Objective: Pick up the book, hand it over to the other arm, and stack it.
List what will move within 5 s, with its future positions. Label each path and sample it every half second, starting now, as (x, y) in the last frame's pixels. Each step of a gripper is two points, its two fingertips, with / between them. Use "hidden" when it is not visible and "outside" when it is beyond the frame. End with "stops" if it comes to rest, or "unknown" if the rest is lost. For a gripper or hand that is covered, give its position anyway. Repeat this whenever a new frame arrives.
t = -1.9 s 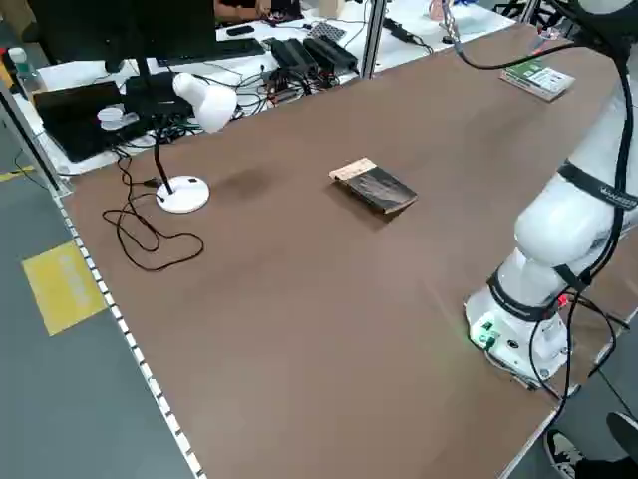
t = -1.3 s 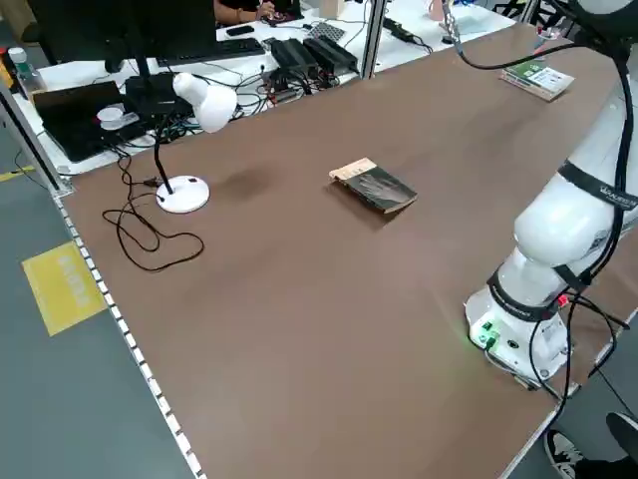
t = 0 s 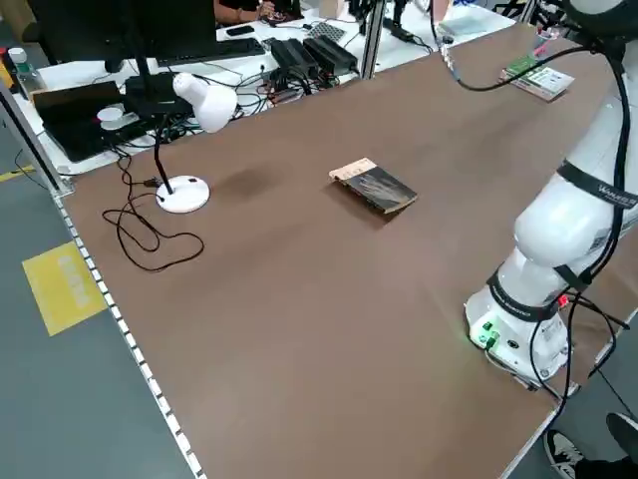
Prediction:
black two-finger gripper: (363, 31)/(396, 26) (352, 70)/(384, 63) (340, 108)/(371, 100) (339, 137)/(369, 129) (341, 153)/(372, 143) (345, 166)/(376, 154) (348, 180)/(380, 166) (349, 192)/(380, 176) (351, 204)/(380, 187) (352, 211)/(379, 192) (351, 210)/(379, 190)

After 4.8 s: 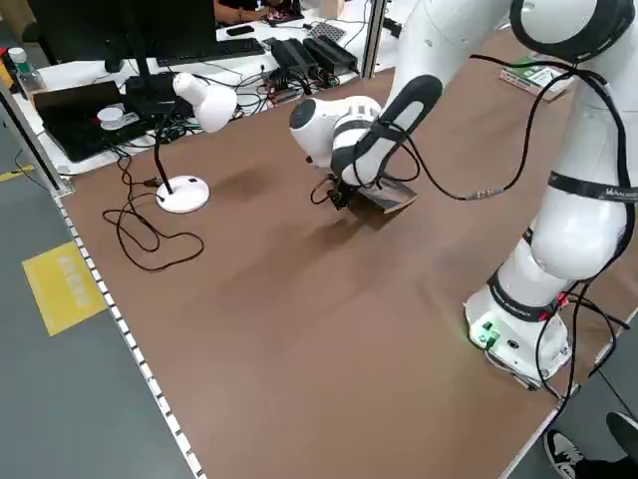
black two-finger gripper: (351, 210)/(379, 191) (352, 210)/(378, 190) (353, 210)/(377, 188) (354, 210)/(377, 187) (354, 208)/(377, 185) (355, 207)/(377, 184) (357, 205)/(377, 182) (359, 204)/(378, 180) (361, 202)/(378, 179) stops

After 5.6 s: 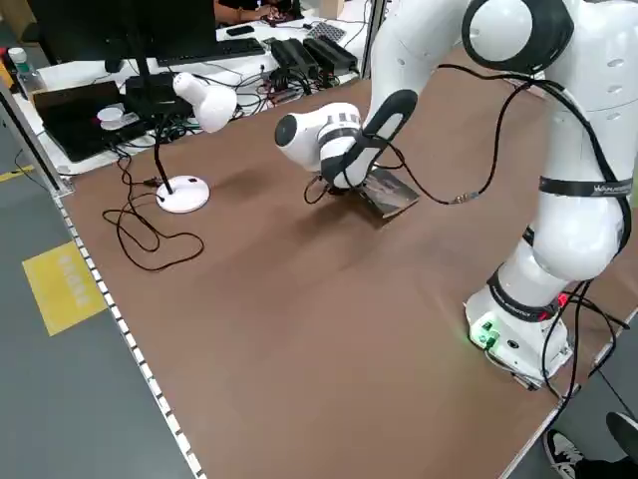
dark-covered book: (376, 189) (377, 189) (380, 174) (384, 160) (396, 122) (413, 87) (435, 62) (452, 42) hidden hidden hidden
black two-finger gripper: (367, 195)/(371, 187) (367, 194)/(371, 187) (370, 177)/(374, 170) (373, 160)/(376, 153) (385, 124)/(388, 117) (401, 89)/(404, 82) (421, 64)/(424, 57) (442, 41)/(445, 34) (464, 33)/(467, 26) (487, 25)/(490, 18) (506, 22)/(509, 15)

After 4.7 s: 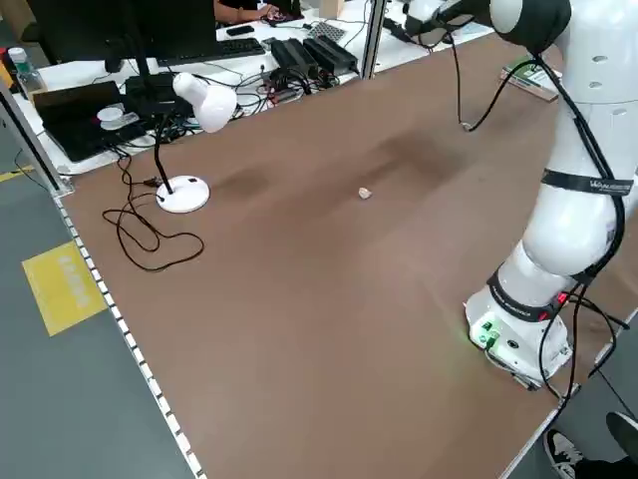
black two-finger gripper: (495, 22)/(498, 15) (513, 22)/(516, 15) (525, 23)/(528, 16) (532, 25)/(535, 18) (536, 26)/(539, 19) (537, 27)/(540, 20) (537, 28)/(540, 21) (542, 30)/(545, 23) (547, 33)/(550, 26) (551, 35)/(554, 28) (554, 36)/(557, 29)

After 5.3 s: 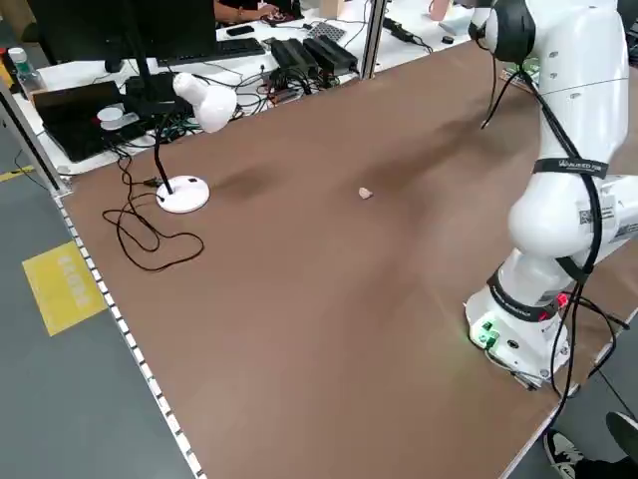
black two-finger gripper: (555, 37)/(558, 30) (559, 37)/(562, 30) (562, 38)/(565, 31) (564, 38)/(567, 31) (566, 39)/(569, 32) (567, 39)/(570, 32) (568, 39)/(571, 32) (568, 40)/(572, 31) (567, 42)/(574, 27) (567, 45)/(575, 24) (558, 42)/(570, 20)

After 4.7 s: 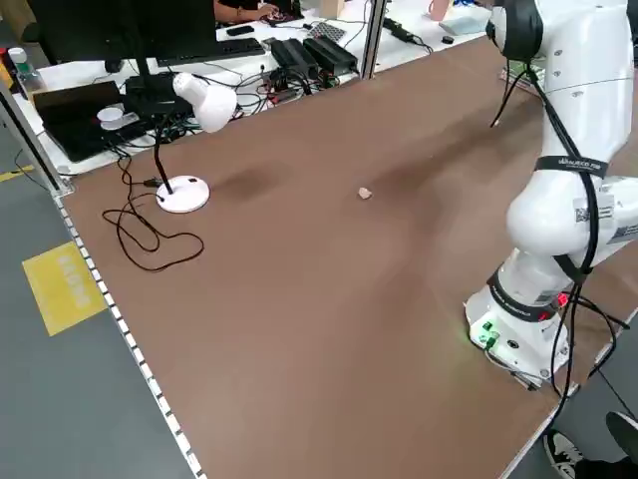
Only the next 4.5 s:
black two-finger gripper: (566, 46)/(576, 23) (553, 40)/(565, 18) (540, 34)/(555, 14) (510, 31)/(530, 15) (468, 30)/(496, 20) (436, 32)/(468, 24) (411, 36)/(443, 28) (386, 40)/(418, 32) (361, 43)/(395, 36) (336, 46)/(373, 41)

